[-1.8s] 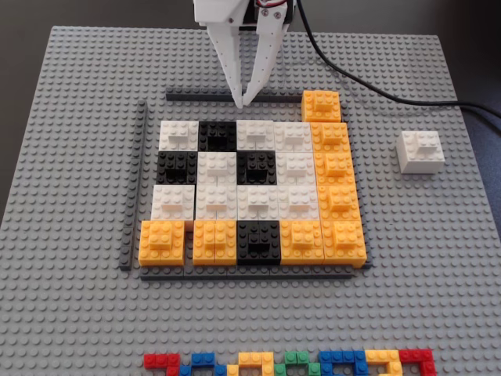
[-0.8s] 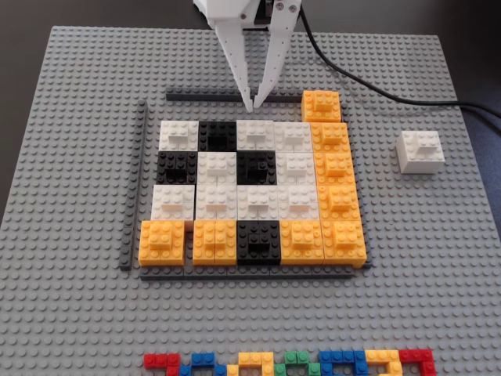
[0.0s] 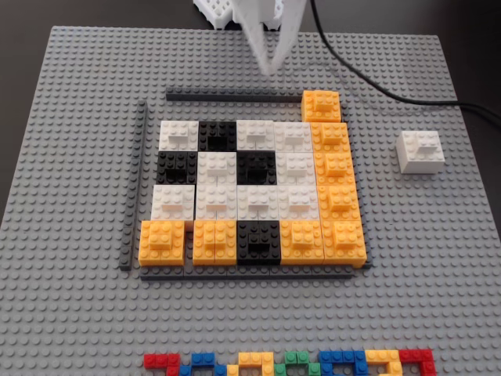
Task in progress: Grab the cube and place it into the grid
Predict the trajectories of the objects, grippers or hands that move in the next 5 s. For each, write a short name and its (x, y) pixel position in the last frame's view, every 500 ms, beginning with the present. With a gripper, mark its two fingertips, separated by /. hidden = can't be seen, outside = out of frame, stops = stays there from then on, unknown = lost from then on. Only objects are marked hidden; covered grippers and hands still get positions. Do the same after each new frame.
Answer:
white brick cube: (420, 152) (420, 152) (420, 152) (420, 152) (420, 152) (420, 152) (420, 152) (420, 152) (420, 152) (417, 134) (428, 86)
white robot gripper: (266, 74)/(272, 71) (314, 18)/(320, 13) (368, 32)/(373, 28) (386, 68)/(413, 63) (403, 104)/(453, 98) (417, 135)/(483, 129) (414, 145)/(477, 141) (413, 146)/(461, 144) (413, 146)/(438, 144) (409, 128)/(436, 124) (419, 75)/(447, 70)

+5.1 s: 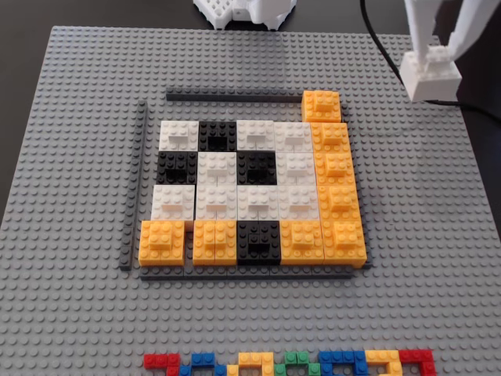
white brick cube: (431, 75) (336, 66) (282, 78) (272, 98) (275, 104) (285, 106) (290, 107) stops
white robot gripper: (421, 63)/(450, 57) (324, 51)/(356, 49) (269, 66)/(299, 65) (261, 88)/(287, 87) (264, 93)/(290, 92) (273, 96)/(300, 95) (279, 99)/(306, 98) (279, 103)/(306, 102) (278, 105)/(308, 105) (276, 106)/(311, 107) (283, 88)/(319, 88)

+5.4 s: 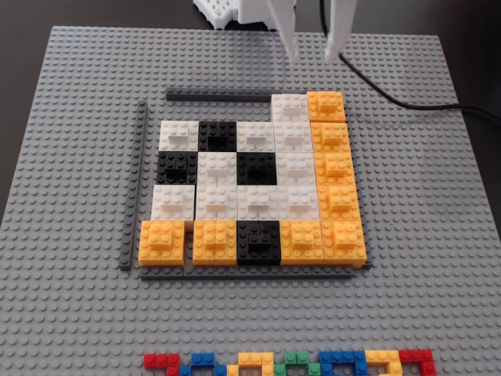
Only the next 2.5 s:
white robot gripper: (294, 63)/(329, 63) (279, 24)/(289, 20) (261, 30)/(268, 25) (249, 91)/(256, 86) (244, 107)/(251, 103) (242, 109)/(248, 107)

